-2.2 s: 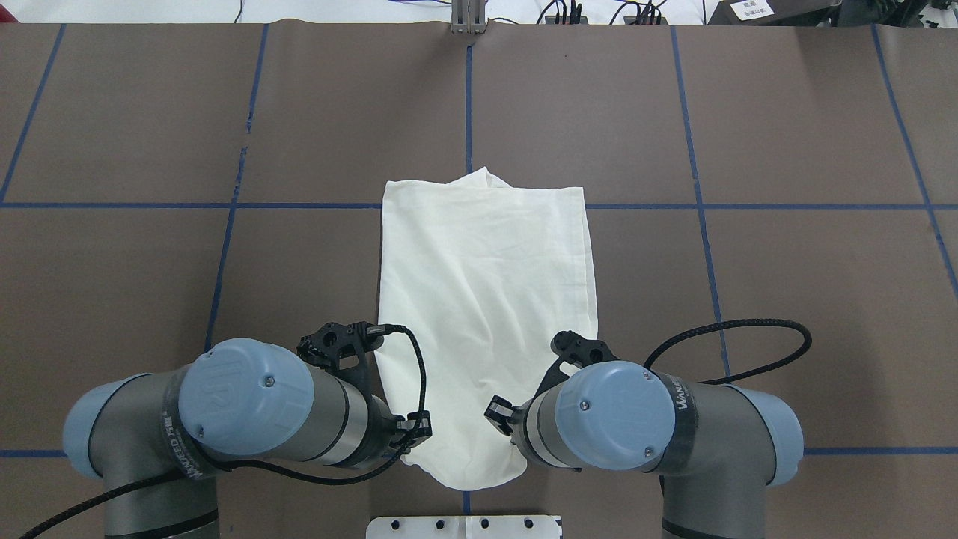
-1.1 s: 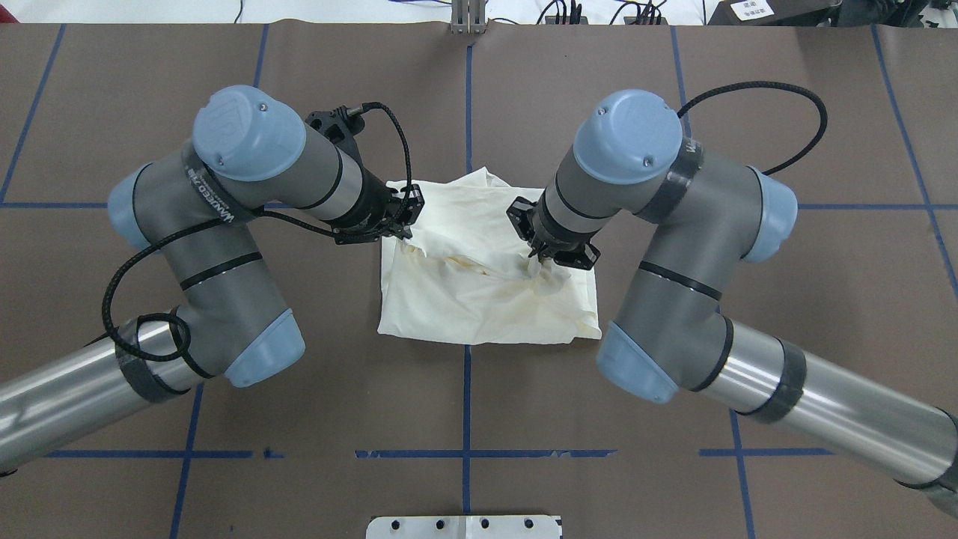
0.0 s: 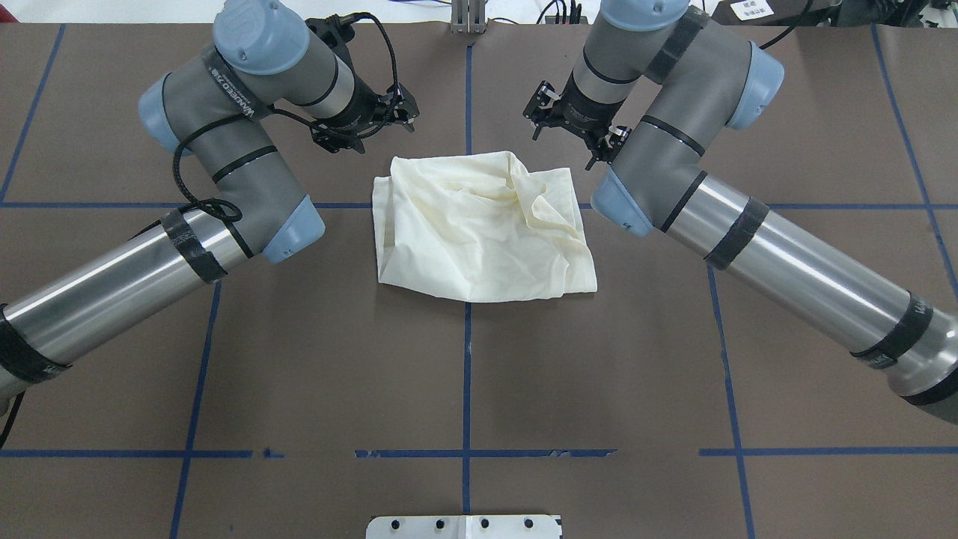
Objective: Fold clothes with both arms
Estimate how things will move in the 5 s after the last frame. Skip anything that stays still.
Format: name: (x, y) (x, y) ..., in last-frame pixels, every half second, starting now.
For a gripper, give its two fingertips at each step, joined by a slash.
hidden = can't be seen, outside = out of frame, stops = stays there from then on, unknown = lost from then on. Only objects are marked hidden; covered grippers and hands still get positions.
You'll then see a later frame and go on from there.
white garment: (484, 228) (484, 228) (484, 228) (484, 228) (484, 228) (484, 228) (484, 228) (484, 228) (483, 241) (481, 256) (480, 270)
robot's left gripper: (369, 148)/(408, 131) (362, 158)/(413, 137) (348, 168)/(399, 148) (344, 171)/(395, 151) (345, 172)/(396, 152) (358, 216)/(407, 197) (378, 238)/(423, 222) (402, 259)/(447, 243) (426, 291)/(471, 275) (441, 349)/(487, 334) (437, 380)/(485, 366)
robot's right gripper: (538, 140)/(586, 167) (512, 169)/(563, 194) (504, 206)/(555, 215) (531, 196)/(581, 199) (571, 161)/(622, 157) (574, 125)/(628, 126) (585, 105)/(640, 109) (594, 100)/(650, 105) (601, 99)/(657, 105) stops

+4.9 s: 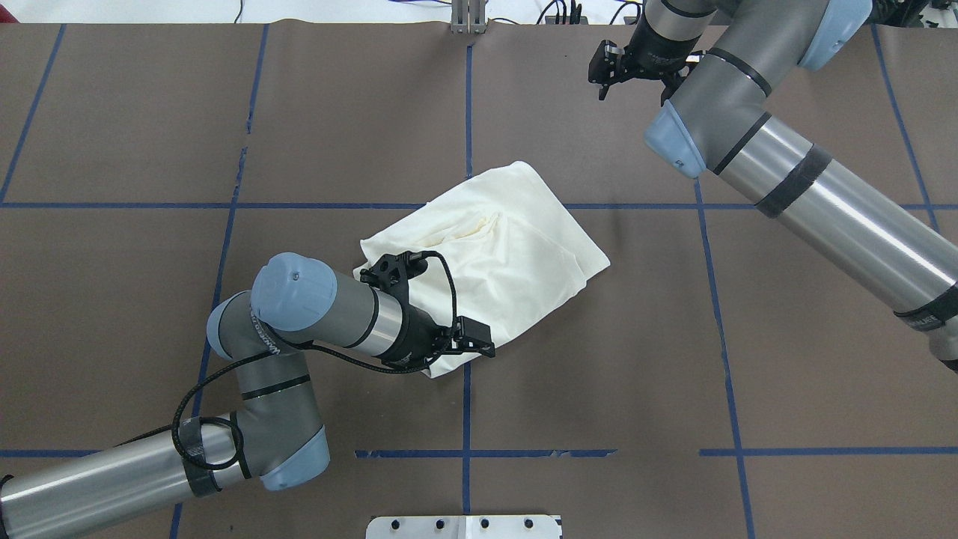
robot's left gripper: (444, 375)/(492, 362) (401, 375)/(448, 362) (307, 267)/(352, 257) (134, 135)/(190, 142) outside outside outside outside outside stops
robot's right gripper: (603, 98)/(660, 103) (607, 99)/(663, 104) (661, 110)/(719, 114) (779, 137)/(842, 129) outside outside outside outside outside outside outside

